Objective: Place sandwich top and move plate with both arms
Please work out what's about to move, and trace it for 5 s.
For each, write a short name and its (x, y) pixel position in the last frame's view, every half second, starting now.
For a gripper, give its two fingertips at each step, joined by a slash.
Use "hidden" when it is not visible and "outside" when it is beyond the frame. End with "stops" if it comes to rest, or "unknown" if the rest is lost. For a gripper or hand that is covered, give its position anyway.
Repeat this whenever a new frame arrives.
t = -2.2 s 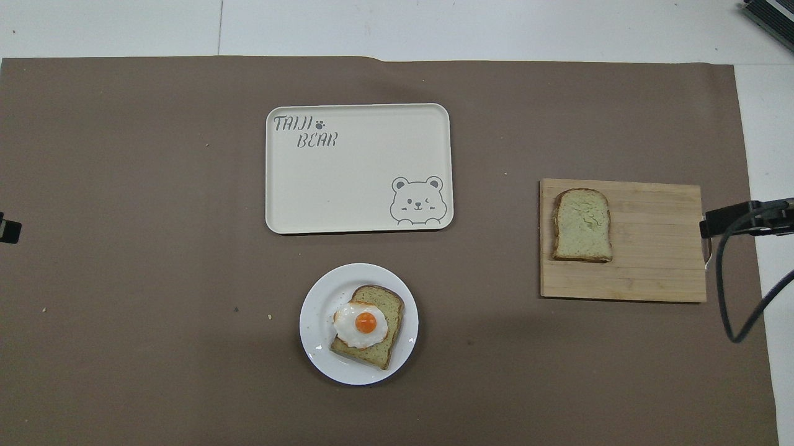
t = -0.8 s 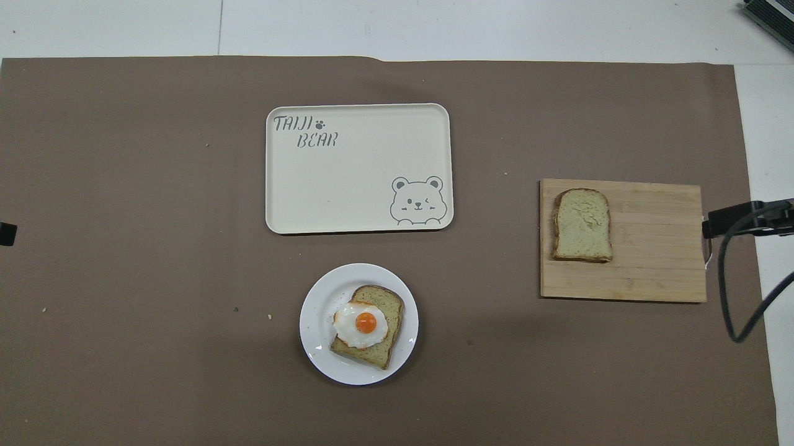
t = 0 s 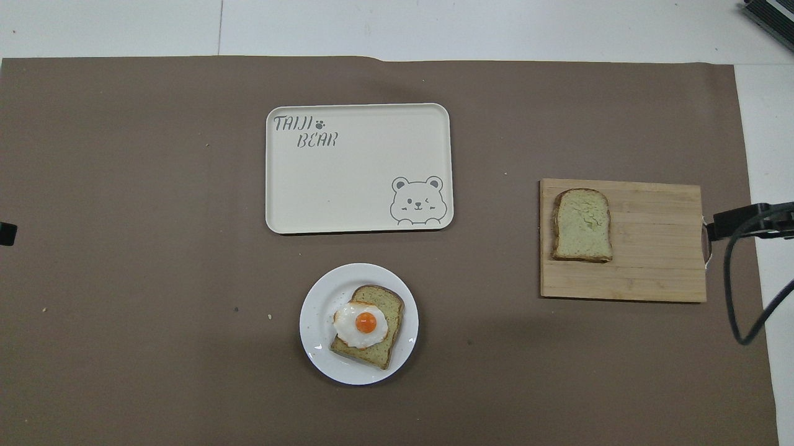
robot's right gripper: (785, 230)/(714, 232) (785, 230)/(714, 232) (785, 230)/(714, 232) (784, 231)/(713, 233) (772, 221)/(703, 223) (727, 201)/(666, 203) (691, 187)/(635, 189) (674, 189)/(621, 191) (640, 190)/(597, 194) (627, 204)/(588, 207) (620, 213)/(582, 217)

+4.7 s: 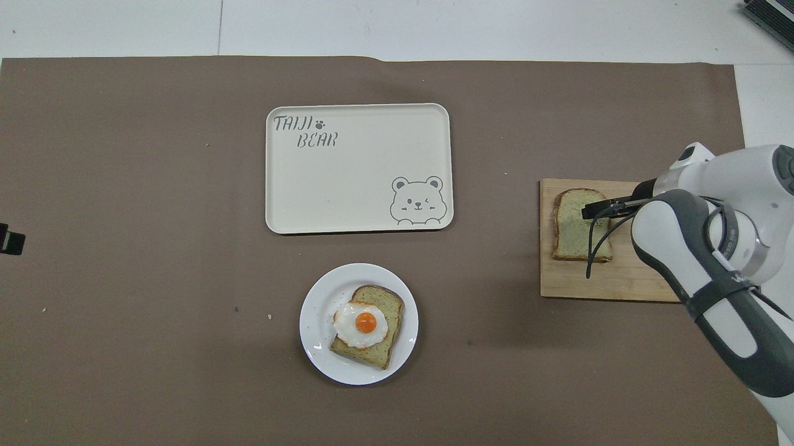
plain bread slice: (582, 225) (582, 225) (581, 225) (580, 225) (584, 225) (586, 229) (572, 246) (529, 262) (466, 265) (414, 278) (376, 300)
robot's right gripper: (624, 209)/(585, 213) (619, 217)/(581, 220) (608, 219)/(586, 221) (602, 219)/(599, 219) (603, 219)/(602, 219) (615, 212)/(613, 212) (598, 236)/(596, 236) (551, 246)/(550, 246) (483, 251)/(481, 252) (438, 265)/(436, 265) (400, 287)/(397, 287)

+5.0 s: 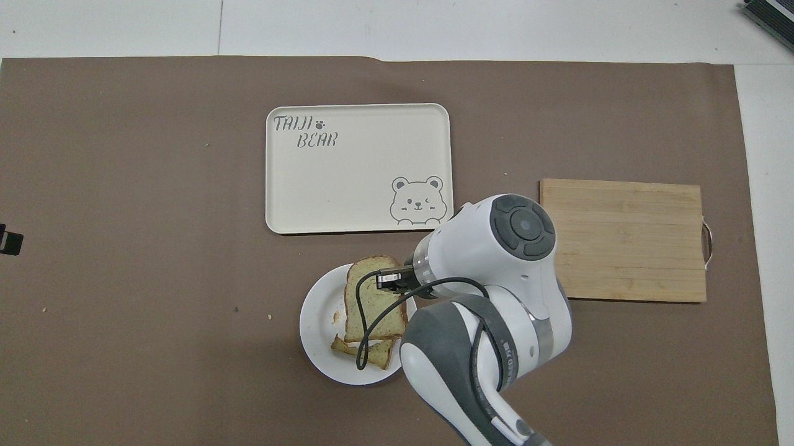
plain bread slice: (376, 300) (368, 316) (363, 315) stops
robot's left gripper: (12, 245)/outside (12, 245)/outside (12, 245)/outside (11, 245)/outside (13, 245)/outside (28, 246)/outside (93, 256)/(28, 249) (203, 264)/(155, 259) (253, 280)/(212, 275) (274, 295)/(244, 290) (292, 314)/(270, 308)
robot's right gripper: (399, 287)/(397, 287) (388, 304)/(386, 304) (381, 302)/(379, 302) (412, 286)/(377, 287) (483, 262)/(433, 266) (554, 258)/(503, 265) (647, 256)/(593, 259) (703, 256)/(649, 254) (741, 229)/(681, 228) outside/(732, 204) outside/(737, 209)

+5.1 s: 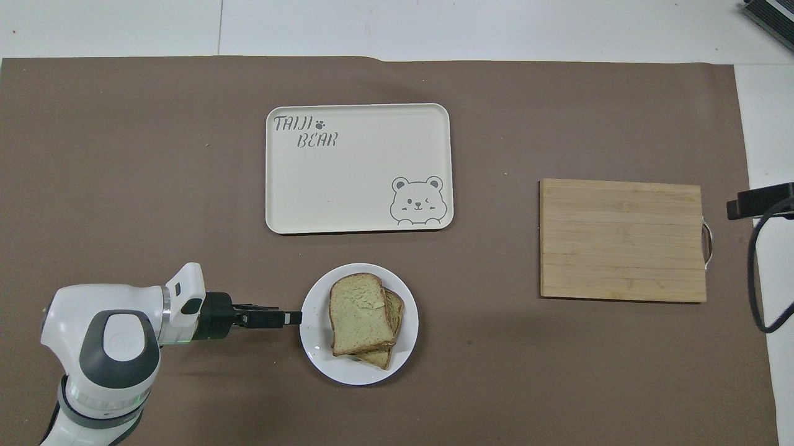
plain bread slice: (361, 315) (361, 315) (361, 315) (361, 317) (362, 320) (349, 318) (329, 269) (305, 213) (310, 169) (342, 146) (341, 150)
white round plate: (359, 323) (359, 323) (359, 323) (360, 324) (363, 325) (356, 315) (339, 267) (315, 213) (320, 171) (350, 147) (349, 152)
bread slice with fried egg: (367, 327) (367, 327) (367, 327) (369, 329) (372, 330) (367, 321) (350, 272) (329, 218) (333, 175) (361, 151) (360, 156)
robot's left gripper: (299, 315)/(278, 311) (315, 320)/(298, 317) (320, 323)/(308, 320) (323, 330)/(315, 327) (319, 329)/(319, 329) (314, 323)/(313, 323) (295, 277)/(295, 277) (270, 223)/(270, 223) (274, 181)/(273, 182) (308, 158)/(307, 158) (306, 161)/(305, 162)

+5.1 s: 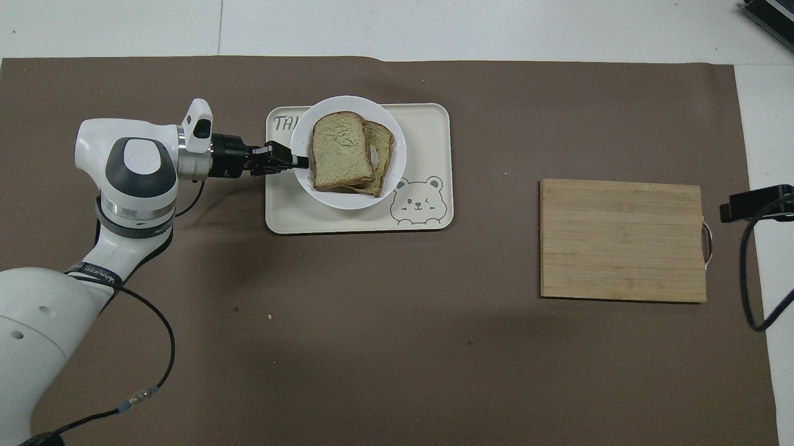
plain bread slice: (341, 151) (361, 159) (358, 161) (352, 162) stops
white round plate: (349, 152) (367, 161) (365, 162) (359, 164) stops
bread slice with fried egg: (360, 157) (377, 165) (375, 166) stops
robot's left gripper: (308, 162)/(307, 162) (326, 171)/(326, 171) (324, 173)/(323, 174) (318, 174)/(316, 176) (303, 173)/(294, 180) (261, 158)/(244, 161) (183, 140)/(150, 134) (107, 139)/(51, 123) (58, 157)/outside (4, 241)/outside (6, 250)/outside

